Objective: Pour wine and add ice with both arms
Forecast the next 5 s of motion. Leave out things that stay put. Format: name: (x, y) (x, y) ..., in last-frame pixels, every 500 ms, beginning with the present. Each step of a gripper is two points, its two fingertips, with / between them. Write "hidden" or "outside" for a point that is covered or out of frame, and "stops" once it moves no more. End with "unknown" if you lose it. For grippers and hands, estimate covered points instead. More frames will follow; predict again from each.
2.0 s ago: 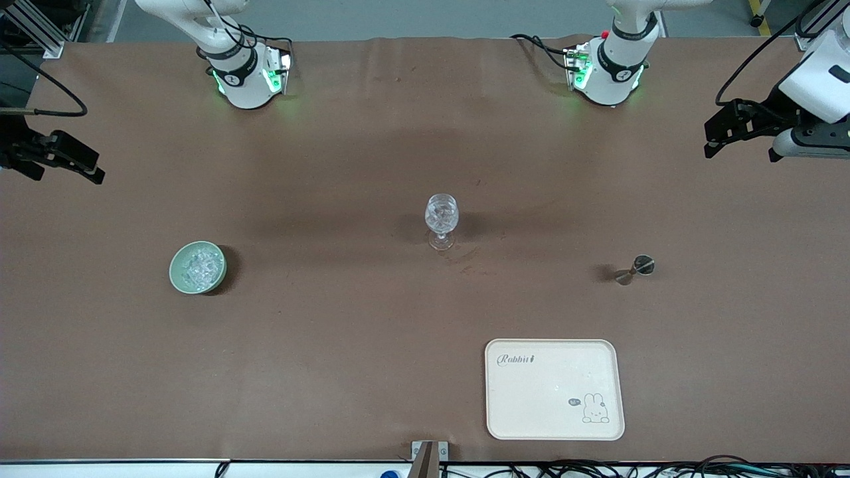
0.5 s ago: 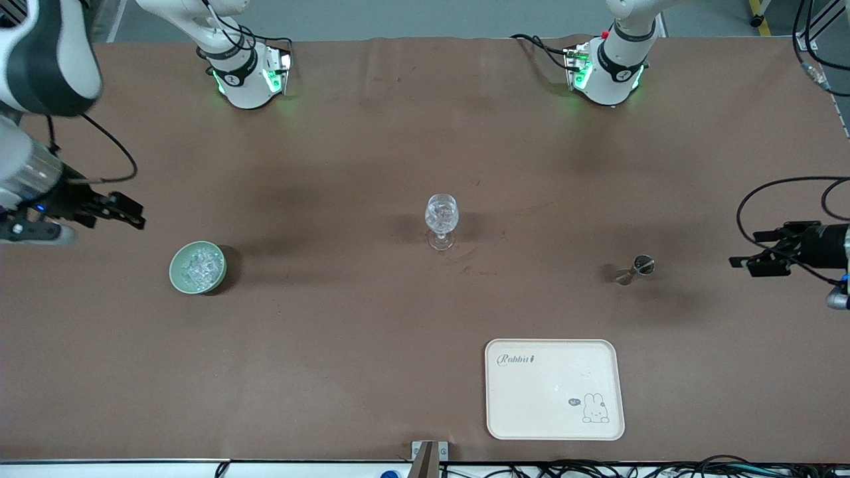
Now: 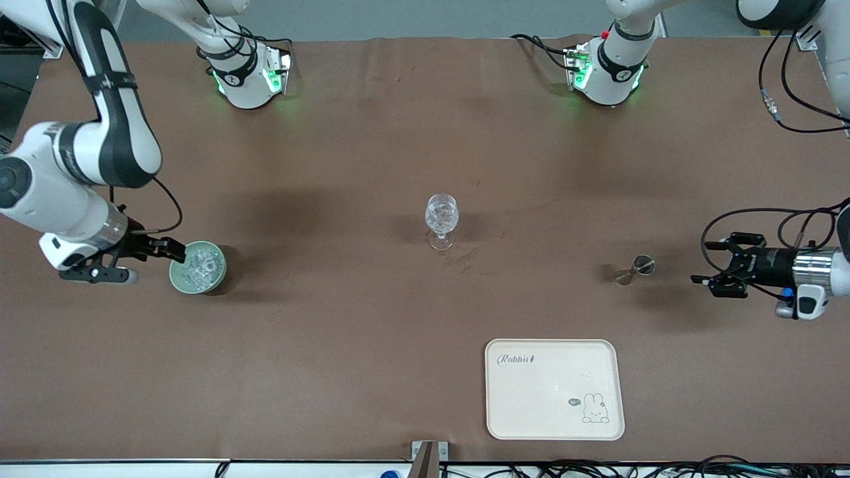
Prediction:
steel jigger: (636, 270) (636, 270) (636, 270) (636, 270) (636, 270) (634, 271) (614, 273) (579, 260) (538, 240) (499, 220) (472, 209)
clear ice cube: (206, 268) (206, 268) (206, 268) (206, 268) (206, 268) (206, 268) (186, 270) (161, 248) (134, 216) (107, 183) (84, 175)
robot's left gripper: (691, 278)/(703, 247) (660, 286)/(667, 255) (641, 289)/(647, 259) (630, 288)/(635, 261) (626, 285)/(630, 264) (625, 278)/(627, 269) (610, 278)/(612, 271) (575, 275)/(578, 267) (527, 253)/(530, 245) (500, 231)/(503, 223) (479, 220)/(482, 212)
robot's right gripper: (146, 258)/(181, 259) (171, 263)/(200, 264) (180, 265)/(206, 267) (183, 268)/(207, 270) (188, 268)/(208, 271) (192, 270)/(206, 272) (182, 271)/(194, 273) (96, 260)/(110, 262) (75, 223)/(93, 224) (97, 178)/(116, 179) (68, 170)/(88, 171)

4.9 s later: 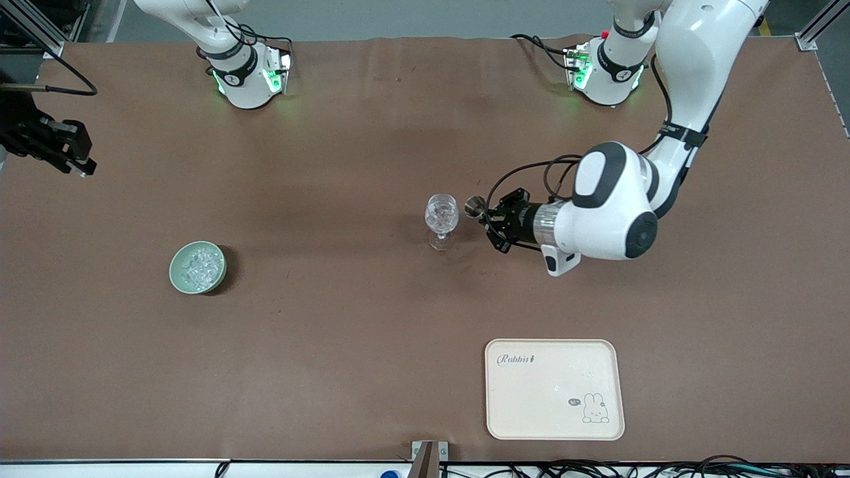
steel jigger: (474, 210) (463, 206) (458, 206) (456, 206) (456, 206) (457, 206) (461, 209) (498, 244) (543, 298) (570, 343) (585, 372)
clear ice cube: (84, 174) (84, 178) (85, 178) (85, 178) (86, 178) (86, 178) (92, 178) (135, 181) (236, 187) (371, 197) (446, 206)
robot's left gripper: (482, 221)/(485, 213) (476, 218)/(479, 210) (474, 219)/(476, 210) (471, 219)/(474, 211) (472, 221)/(474, 213) (474, 220)/(476, 212) (472, 218)/(475, 210) (487, 236)/(489, 227) (548, 316)/(547, 305) (582, 366)/(578, 357) (583, 380)/(579, 372)
robot's right gripper: (72, 169)/(92, 170) (72, 173)/(92, 173) (72, 173)/(92, 173) (72, 173)/(93, 173) (73, 173)/(93, 173) (74, 173)/(94, 173) (75, 172)/(95, 173) (90, 173)/(109, 172) (240, 186)/(258, 187) (386, 201)/(401, 203) (430, 202)/(444, 203)

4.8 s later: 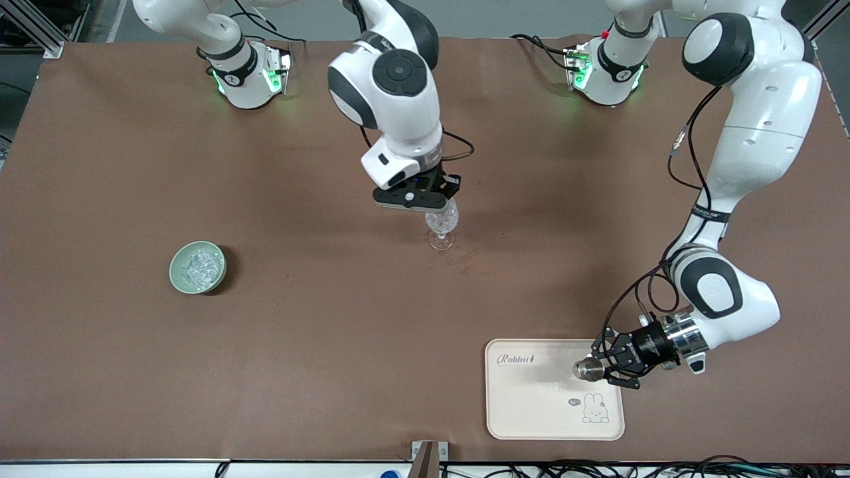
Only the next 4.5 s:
robot's left gripper: (584, 377)/(579, 368) (582, 384)/(578, 376) (575, 385)/(570, 376) (590, 397)/(572, 363) (611, 378)/(608, 339) (618, 337)/(642, 307) (664, 287)/(708, 270) (706, 202)/(763, 196) (722, 165)/(779, 162) (724, 153)/(782, 151)
robot's right gripper: (420, 202)/(434, 203) (437, 199)/(451, 200) (423, 201)/(458, 205) (334, 233)/(380, 244) (150, 234)/(203, 251) (40, 187)/(97, 202) outside/(43, 160) outside/(22, 131) outside/(23, 125) outside/(38, 131)

